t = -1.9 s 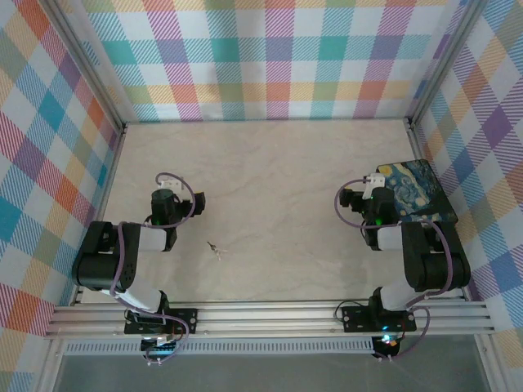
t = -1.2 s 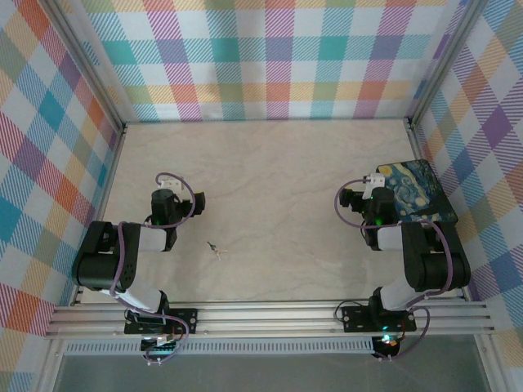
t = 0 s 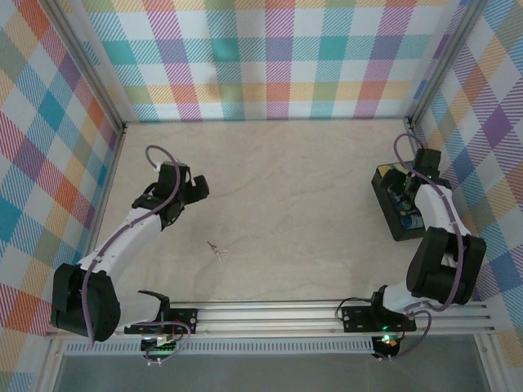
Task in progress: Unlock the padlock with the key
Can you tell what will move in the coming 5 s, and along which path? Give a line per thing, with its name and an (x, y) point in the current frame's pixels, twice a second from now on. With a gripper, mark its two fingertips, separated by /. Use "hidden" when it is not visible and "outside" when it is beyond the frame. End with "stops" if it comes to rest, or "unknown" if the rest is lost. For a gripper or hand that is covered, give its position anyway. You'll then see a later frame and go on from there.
Starry Night tin box: (405, 200) (382, 192) (333, 195) (311, 196) (300, 188) (288, 177) stops
small keys on a ring: (217, 250) (217, 250) (217, 250) (217, 250) (217, 250) (217, 250) (217, 250) (217, 250) (217, 250) (217, 250) (230, 247)
robot's left gripper: (171, 193)/(199, 184) (185, 187)/(216, 182) (207, 200)/(235, 195) (228, 216)/(256, 213) (200, 221)/(228, 211) (193, 245)/(214, 234) (203, 245)/(216, 238) (204, 246)/(212, 241) (207, 245)/(211, 241) (208, 243)/(208, 243) (220, 237)/(220, 237)
robot's right gripper: (388, 183)/(411, 197) (351, 179)/(371, 189) (298, 176)/(317, 184) (325, 203)/(346, 212) (294, 207)/(313, 214) (279, 200)/(297, 205) (274, 217)/(291, 220) (270, 220)/(287, 222) (266, 222)/(283, 224) (266, 227)/(283, 228) (258, 236)/(275, 236)

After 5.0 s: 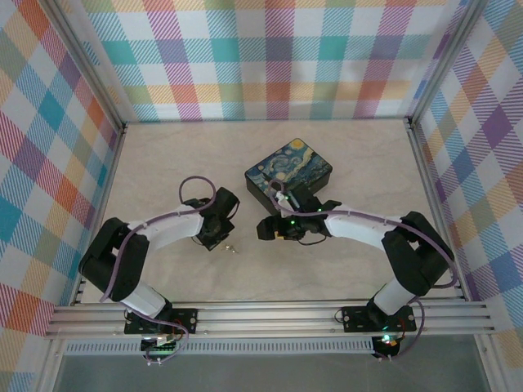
small keys on a ring: (230, 247) hidden hidden hidden hidden (250, 229) (258, 226) (265, 220) (270, 213) stops
robot's left gripper: (220, 237)/(220, 237) (228, 226)/(228, 226) (235, 221)/(235, 221) (236, 221)/(236, 221) (237, 222)/(237, 222) (226, 217)/(233, 210) (236, 214)/(241, 205) (251, 202)/(255, 197) (258, 202)/(261, 200) (260, 202)/(263, 201) (262, 205)/(264, 205)
robot's right gripper: (258, 236)/(275, 236) (247, 231)/(257, 228) (239, 231)/(245, 227) (238, 231)/(244, 227) (241, 229)/(242, 228) (248, 228)/(248, 228) (260, 220)/(260, 220) (264, 216)/(264, 216) (269, 208)/(270, 208) (267, 206)/(267, 206) (265, 204)/(265, 204)

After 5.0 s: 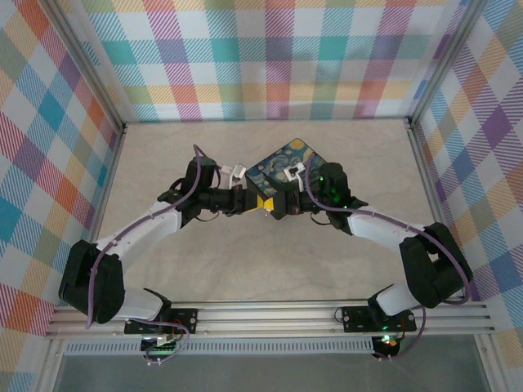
small keys on a ring: (266, 211) (268, 211) (271, 212) (269, 210) (270, 210) (269, 210) (270, 210) (270, 210) (275, 212) (320, 206) (335, 203)
robot's left gripper: (262, 205)/(263, 205) (264, 205)/(264, 205) (264, 205)/(264, 205) (265, 203)/(265, 203) (265, 202)/(265, 202) (265, 202)/(265, 202) (265, 200)/(265, 200) (265, 200)/(265, 200) (254, 198)/(266, 191) (297, 217)/(312, 213) (279, 210)/(294, 205)
robot's right gripper: (265, 204)/(265, 204) (270, 198)/(272, 200) (273, 204)/(275, 205) (273, 203)/(274, 205) (271, 205)/(272, 206) (270, 204)/(271, 205) (269, 205)/(270, 206) (270, 207)/(270, 207) (281, 208)/(281, 208) (326, 200)/(326, 200) (339, 200)/(339, 200)

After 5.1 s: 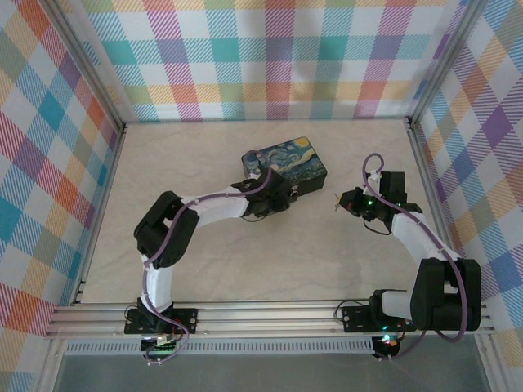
Starry Night tin box: (284, 171) (284, 169) (284, 169) (284, 166) (284, 165) (283, 169) (283, 174) (281, 177) (278, 180) (272, 184) (268, 185)
small keys on a ring: (337, 203) (333, 207) (333, 208) (331, 208) (328, 214) (320, 223) (309, 233) (302, 223) (295, 207) (295, 196) (297, 193)
small metal padlock: (294, 194) hidden hidden hidden hidden hidden hidden hidden (277, 192) (275, 190) (273, 190)
robot's left gripper: (268, 207)/(283, 203) (274, 206)/(293, 206) (277, 199)/(295, 198) (279, 194)/(294, 192) (282, 192)/(289, 191) (277, 193)/(283, 192) (277, 191)/(283, 190) (274, 194)/(281, 191) (277, 194)/(283, 189) (275, 195)/(280, 189) (274, 189)/(277, 183)
robot's right gripper: (338, 201)/(338, 201) (336, 205)/(336, 205) (336, 207)/(336, 207) (334, 206)/(334, 206) (332, 210)/(332, 210) (322, 228)/(322, 228) (311, 234)/(311, 234) (305, 222)/(305, 222) (296, 207)/(296, 207) (300, 194)/(300, 194) (302, 194)/(302, 194)

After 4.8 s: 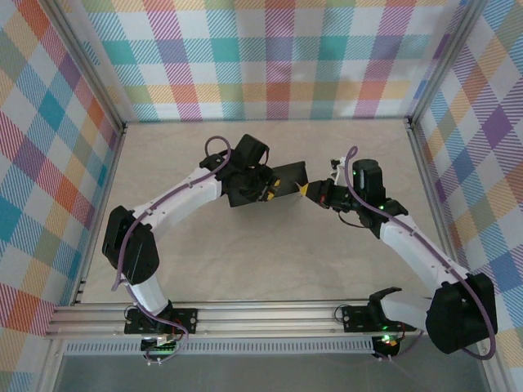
small keys on a ring: (300, 189) (293, 199) (289, 204) (288, 203) (288, 200) (285, 198) (283, 199) (281, 199) (279, 200) stops
robot's right gripper: (302, 191)/(302, 191) (295, 203)/(295, 203) (292, 206)/(292, 206) (290, 204)/(290, 204) (291, 202)/(291, 202) (287, 198)/(287, 198) (284, 200)/(284, 200) (282, 200)/(282, 200) stops

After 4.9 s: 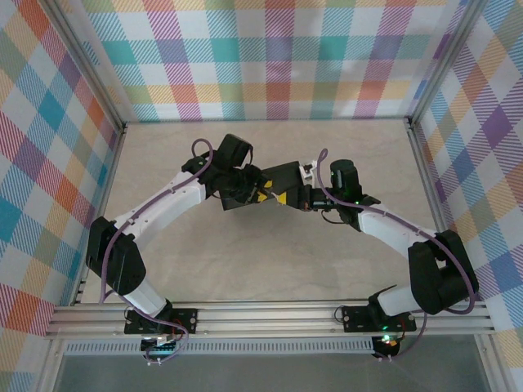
Starry Night tin box: (261, 185) (259, 184) (257, 182) (254, 181) (253, 180) (253, 178) (253, 177) (254, 181) (264, 197) (270, 204) (270, 204)
small keys on a ring: (277, 198) (275, 197) (272, 195) (269, 189) (268, 188) (269, 188) (275, 192) (285, 199) (295, 203) (304, 205) (303, 206)
small metal padlock: (265, 190) (263, 189) (261, 188) hidden (254, 170) (254, 167) (253, 165) (256, 168) (268, 183) (276, 190) (276, 190)
robot's left gripper: (266, 193)/(269, 186) (265, 192)/(268, 186) (264, 191)/(267, 184) (268, 189)/(268, 189) (253, 179)/(254, 177) (217, 154)/(235, 148) (214, 147)/(233, 145) (234, 156)/(248, 156) (252, 194)/(266, 195) (252, 169)/(266, 177) (276, 177)/(277, 197)
robot's right gripper: (279, 199)/(279, 199) (278, 199)/(278, 199) (275, 196)/(275, 196) (270, 187)/(270, 187) (270, 188)/(270, 188) (269, 185)/(269, 185) (277, 186)/(277, 186) (287, 198)/(287, 198) (299, 203)/(299, 203) (305, 204)/(305, 204) (306, 204)/(306, 204)

